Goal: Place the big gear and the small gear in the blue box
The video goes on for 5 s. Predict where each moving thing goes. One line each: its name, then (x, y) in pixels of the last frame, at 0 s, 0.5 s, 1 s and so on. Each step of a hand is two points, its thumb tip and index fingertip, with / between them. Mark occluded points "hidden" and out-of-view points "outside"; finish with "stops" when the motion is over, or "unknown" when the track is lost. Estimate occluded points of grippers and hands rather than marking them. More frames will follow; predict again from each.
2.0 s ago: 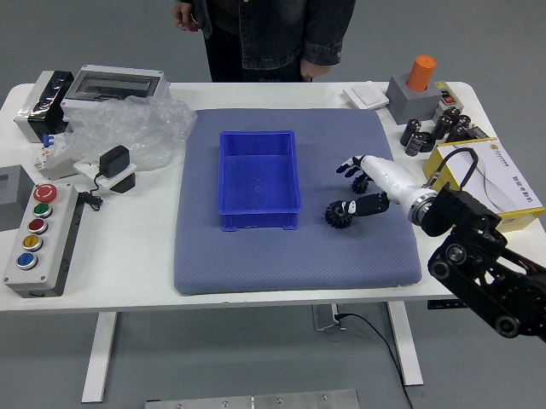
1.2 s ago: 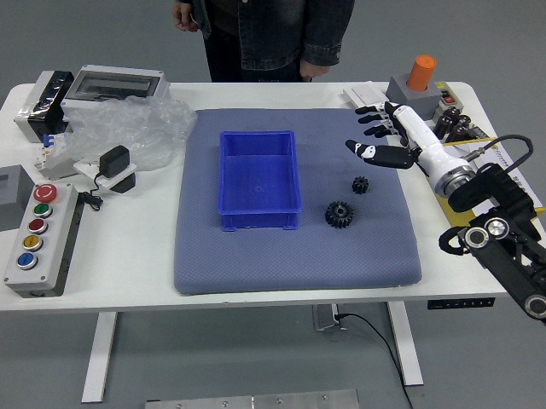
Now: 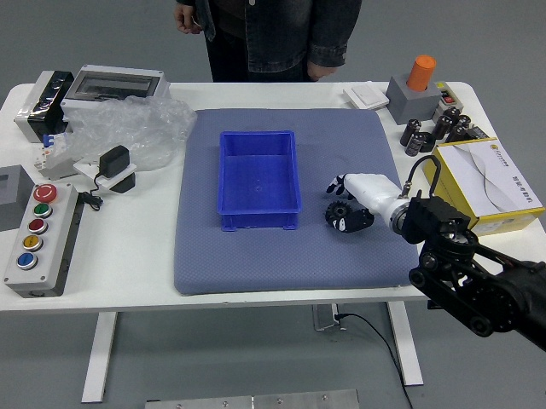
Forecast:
big black gear: (339, 215) (339, 215) (339, 215) (339, 211) (334, 178) (305, 158) (263, 158) (264, 196) (252, 201) (247, 203) (247, 203)
white and black robot hand: (332, 222)/(328, 191) (333, 227)/(329, 199) (334, 227)/(330, 203) (333, 222)/(330, 199) (332, 187)/(332, 164) (305, 170)/(302, 143) (263, 170)/(260, 143) (258, 175)/(262, 131) (289, 163)/(297, 123) (324, 168)/(333, 137) (343, 179)/(351, 154)
human hand on the left: (189, 26)/(200, 32) (188, 21)/(184, 25) outside outside outside outside outside outside outside outside outside
human hand on the right: (309, 76)/(314, 81) (317, 78)/(324, 84) (293, 47)/(301, 49) outside outside outside outside outside outside outside outside

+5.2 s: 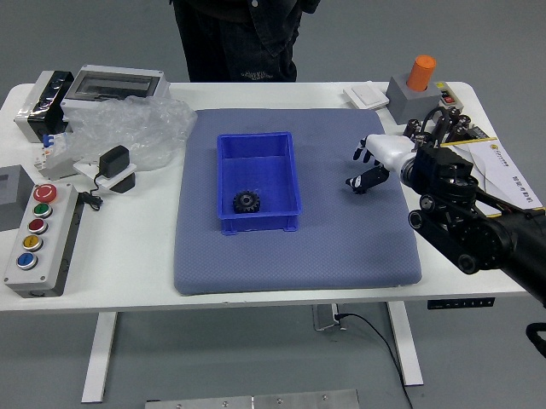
small black gear: (360, 185) (360, 185) (360, 185) (360, 185) (360, 184) (361, 179) (358, 174) stops
white and black robot hand: (346, 181)/(354, 158) (347, 188)/(353, 168) (349, 192)/(354, 174) (350, 194)/(353, 177) (355, 193)/(353, 177) (358, 187)/(355, 171) (350, 164)/(347, 150) (345, 160)/(346, 143) (346, 176)/(353, 153) (346, 179)/(353, 155) (348, 180)/(355, 162)

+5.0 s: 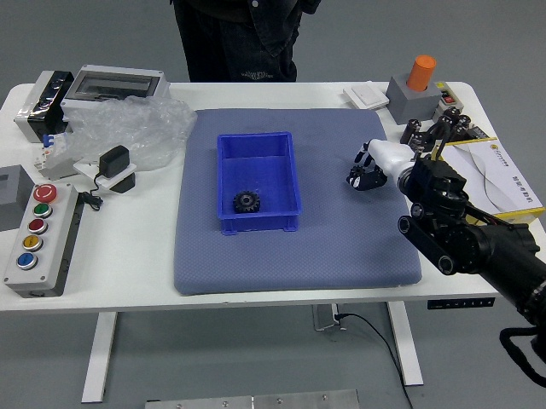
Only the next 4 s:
small black gear: (357, 174) (357, 174) (359, 177) (361, 176) (344, 160) (307, 143) (251, 155) (252, 177) (252, 192)
white and black robot hand: (348, 180)/(355, 162) (349, 181)/(355, 165) (353, 185)/(356, 169) (357, 184)/(357, 167) (341, 168)/(340, 149) (306, 151)/(303, 130) (251, 164)/(245, 139) (249, 177)/(247, 141) (249, 161)/(260, 114)

